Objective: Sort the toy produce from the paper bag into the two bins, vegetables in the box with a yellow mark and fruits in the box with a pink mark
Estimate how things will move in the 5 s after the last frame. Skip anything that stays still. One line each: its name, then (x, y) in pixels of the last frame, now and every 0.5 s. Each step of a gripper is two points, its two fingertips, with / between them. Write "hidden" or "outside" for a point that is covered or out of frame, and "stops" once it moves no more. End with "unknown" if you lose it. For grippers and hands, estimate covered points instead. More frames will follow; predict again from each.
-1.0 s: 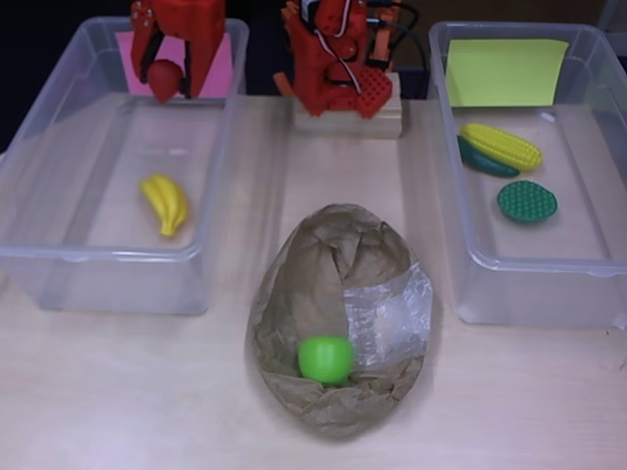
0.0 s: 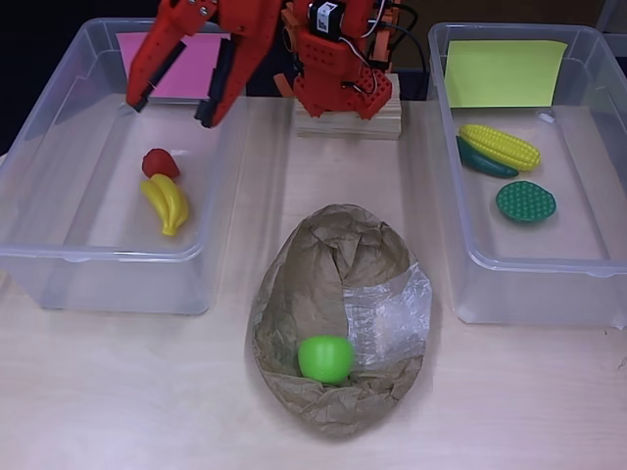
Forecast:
green toy apple: (326, 360) (326, 360) (326, 360) (334, 361) (341, 343) (329, 259) (277, 131) (190, 69) (166, 71) (161, 99) (156, 128)
gripper: (193, 121)/(138, 107) (325, 271)/(286, 291) (374, 329)/(305, 338) (375, 356)/(303, 356) (370, 362)/(323, 364) (361, 260)/(317, 265) (303, 138)/(259, 136) (218, 78)/(181, 64) (199, 87)/(159, 62) (197, 82)/(149, 55) (230, 99)/(192, 84)

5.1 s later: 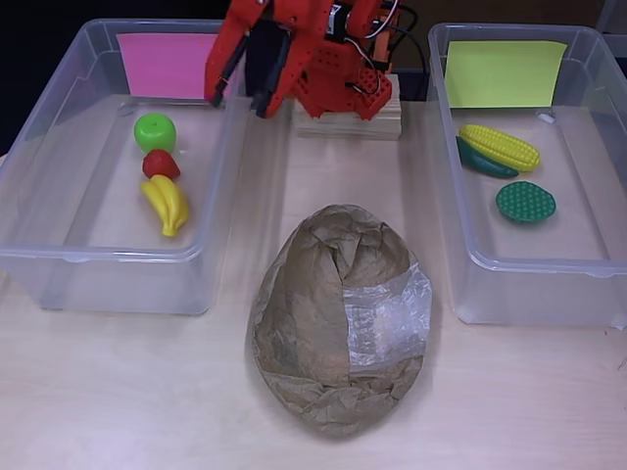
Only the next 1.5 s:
gripper: (250, 115)/(215, 103) (302, 174)/(301, 174) (331, 190)/(331, 190) (337, 192)/(326, 192)

